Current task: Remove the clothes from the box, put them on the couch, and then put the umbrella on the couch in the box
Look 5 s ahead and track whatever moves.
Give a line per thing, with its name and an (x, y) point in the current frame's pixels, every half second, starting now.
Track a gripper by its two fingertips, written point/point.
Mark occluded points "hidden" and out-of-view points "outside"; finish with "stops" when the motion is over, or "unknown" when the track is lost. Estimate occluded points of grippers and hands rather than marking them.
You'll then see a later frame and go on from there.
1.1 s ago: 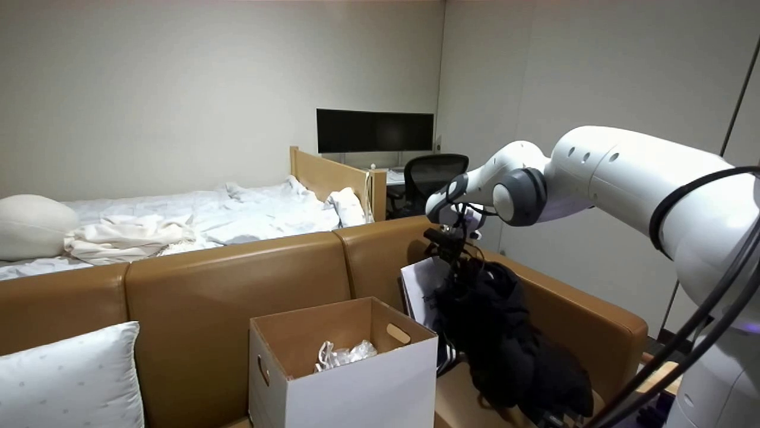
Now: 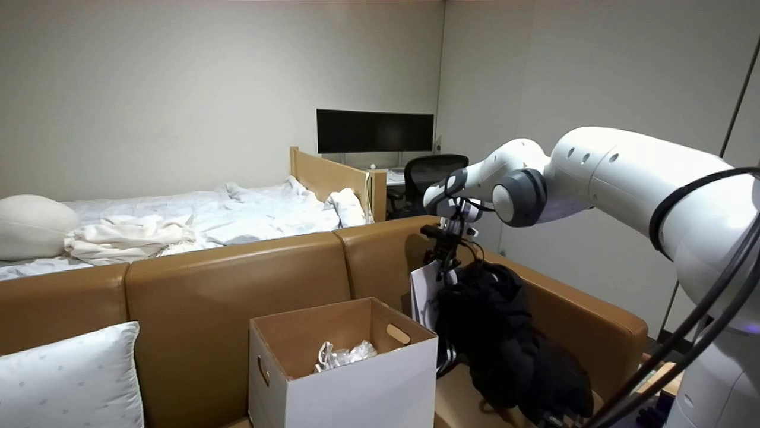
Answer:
white paper bag with text: (437, 310) (432, 304) (417, 282) (390, 234) (377, 236) (364, 259) (352, 289) (346, 318) (339, 347) (336, 359) (336, 359)
gripper: (439, 280)/(437, 279) (435, 279)/(435, 279) (418, 251)/(417, 251) (399, 205)/(399, 205) (377, 188)/(377, 188) (375, 217)/(374, 217) (362, 208)/(353, 211) (384, 201)/(366, 209) (426, 200)/(404, 204) (452, 195)/(426, 195) (476, 193)/(449, 189)

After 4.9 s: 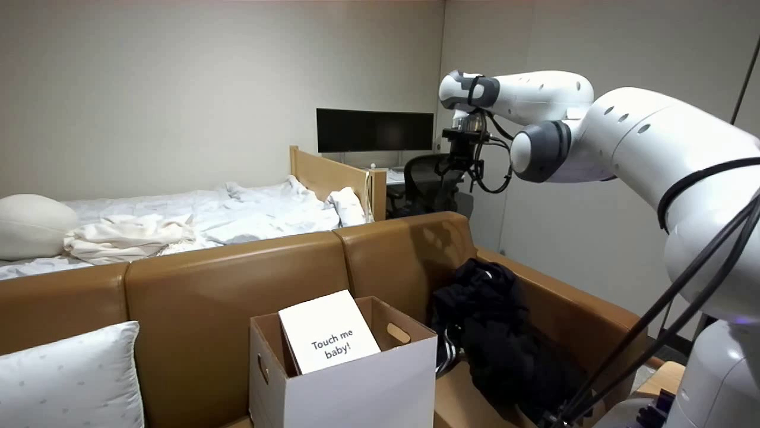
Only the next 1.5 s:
gripper: (470, 193)/(443, 189) (473, 200)/(447, 194) (456, 217)/(432, 211) (468, 223)/(446, 219)

